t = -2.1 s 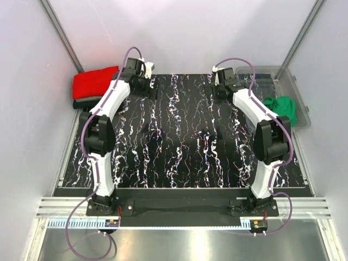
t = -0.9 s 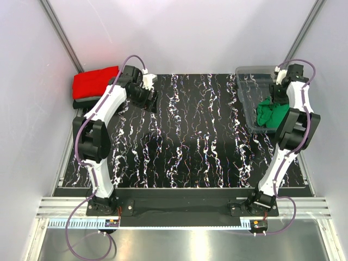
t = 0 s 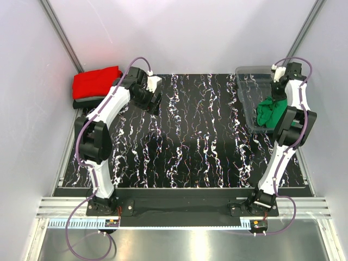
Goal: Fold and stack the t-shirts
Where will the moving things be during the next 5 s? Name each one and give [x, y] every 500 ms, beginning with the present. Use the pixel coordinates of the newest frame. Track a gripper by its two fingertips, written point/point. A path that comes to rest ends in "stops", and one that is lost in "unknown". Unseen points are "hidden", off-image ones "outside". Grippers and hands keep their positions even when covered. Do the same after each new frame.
green t-shirt: [277, 112] [277, 112] [277, 112] [272, 101] [243, 84] [198, 91] [201, 114] [203, 117] [203, 118] [201, 119] [190, 122]
left gripper: [149, 113]/[157, 115] [148, 114]/[155, 117] [147, 115]/[154, 118] [146, 112]/[153, 114] [142, 104]/[149, 106] [136, 102]/[143, 104] [139, 108]/[146, 111] [165, 137]/[171, 140] [170, 132]/[175, 136] [167, 132]/[169, 133] [142, 122]/[146, 123]
right gripper: [274, 100]/[278, 101] [274, 100]/[277, 101] [273, 101]/[277, 101] [265, 75]/[268, 76] [241, 27]/[243, 29] [214, 24]/[217, 27] [208, 68]/[211, 70] [228, 81]/[231, 83] [229, 85]/[231, 87] [231, 86]/[233, 89] [232, 87]/[234, 90]

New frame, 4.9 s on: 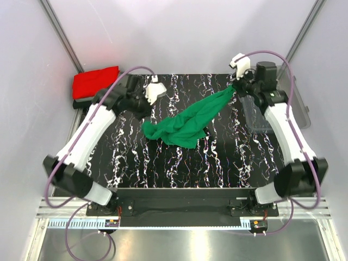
green t-shirt: [189, 121] [203, 129] [203, 130] [203, 130] [202, 130] [189, 132] [184, 142] stops
left gripper: [142, 120]/[145, 121] [141, 138]/[149, 136] [153, 138]/[161, 137] [157, 134]/[163, 135] [158, 136]/[161, 137] [141, 126]/[144, 127] [137, 124]/[139, 124] [131, 129]/[136, 127] [133, 139]/[139, 136] [132, 137]/[137, 135] [129, 134]/[132, 134]
right gripper: [232, 85]/[234, 88] [231, 98]/[233, 100] [229, 102]/[231, 104] [229, 102]/[231, 104] [228, 102]/[231, 104] [230, 100]/[232, 102] [228, 91]/[231, 94] [225, 99]/[227, 101] [224, 101]/[227, 103] stops

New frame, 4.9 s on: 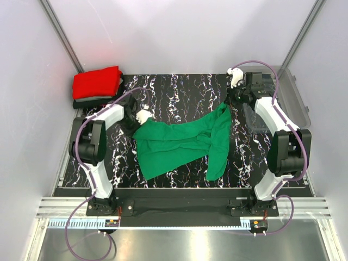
green t-shirt: [184, 143] [176, 143] stops
left gripper: [130, 135]/[133, 135] [120, 127]/[122, 127] [119, 125]/[124, 124] [120, 125]/[125, 123] stops
right gripper: [224, 102]/[227, 104] [230, 109]/[233, 111] [213, 119]/[220, 122] [208, 132]/[215, 134] [213, 135]/[220, 137] [226, 137]/[232, 141] [214, 133]/[220, 133] [219, 143]/[224, 142] [224, 138]/[231, 137] [213, 141]/[221, 137] [212, 144]/[219, 140]

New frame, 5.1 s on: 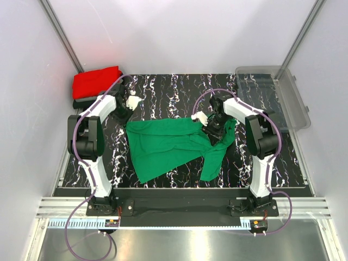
green t-shirt: [178, 144] [178, 143] [179, 140] [179, 140] [179, 139] [179, 139] [179, 139] [179, 139] [181, 134] [183, 113] [193, 99]
left gripper: [121, 126]/[127, 123] [126, 122]/[129, 122] [130, 113]/[134, 112] [130, 116]/[134, 115] [130, 119]/[134, 119] [129, 122]/[134, 121] [130, 122]/[135, 121] [132, 123]/[136, 122] [132, 113]/[135, 112] [127, 90]/[130, 89] [102, 85]/[104, 82]
right gripper: [212, 145]/[219, 141] [212, 130]/[216, 129] [202, 100]/[206, 100] [204, 95]/[210, 97] [203, 99]/[209, 100] [199, 101]/[205, 101] [197, 101]/[204, 101] [196, 99]/[202, 100] [202, 85]/[205, 86] [220, 53]/[223, 57] [258, 57]/[260, 61]

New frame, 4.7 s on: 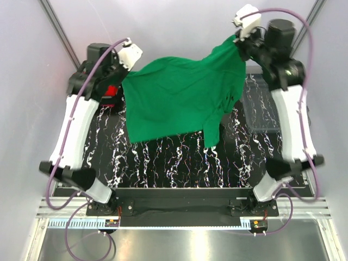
green t-shirt: [184, 94] [198, 101] [194, 135] [187, 166] [185, 156] [185, 140] [185, 129] [185, 133] [185, 138] [185, 140] [185, 141]
left gripper: [121, 82]/[123, 80] [92, 86]/[95, 84] [101, 101]/[104, 98] [115, 120]/[119, 117] [124, 112]/[127, 111] [125, 103]/[128, 102] [126, 96]/[128, 95] [125, 103]/[128, 102] [125, 111]/[127, 110] [124, 119]/[127, 117] [124, 127]/[126, 125]
right gripper: [234, 38]/[237, 42] [270, 66]/[272, 70] [258, 73]/[260, 77] [237, 83]/[239, 86] [220, 87]/[222, 89] [217, 77]/[219, 79] [217, 74]/[219, 76] [220, 87]/[223, 89] [224, 100]/[227, 102] [226, 110]/[229, 112] [227, 120]/[230, 122]

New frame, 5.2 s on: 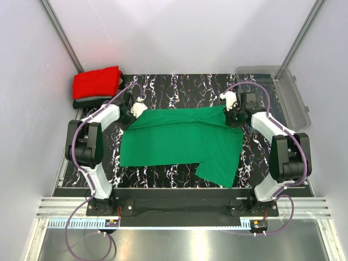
left gripper: [123, 130]/[126, 128] [124, 120]/[129, 119] [127, 124]/[133, 126] stops
right gripper: [227, 123]/[231, 126] [220, 120]/[228, 122] [212, 119]/[219, 117] [204, 117]/[212, 115] [206, 117]/[212, 115] [203, 121]/[209, 119] [205, 119]/[210, 117] [209, 119]/[214, 117] [211, 123]/[217, 120] [212, 124]/[218, 121] [214, 133]/[220, 130]

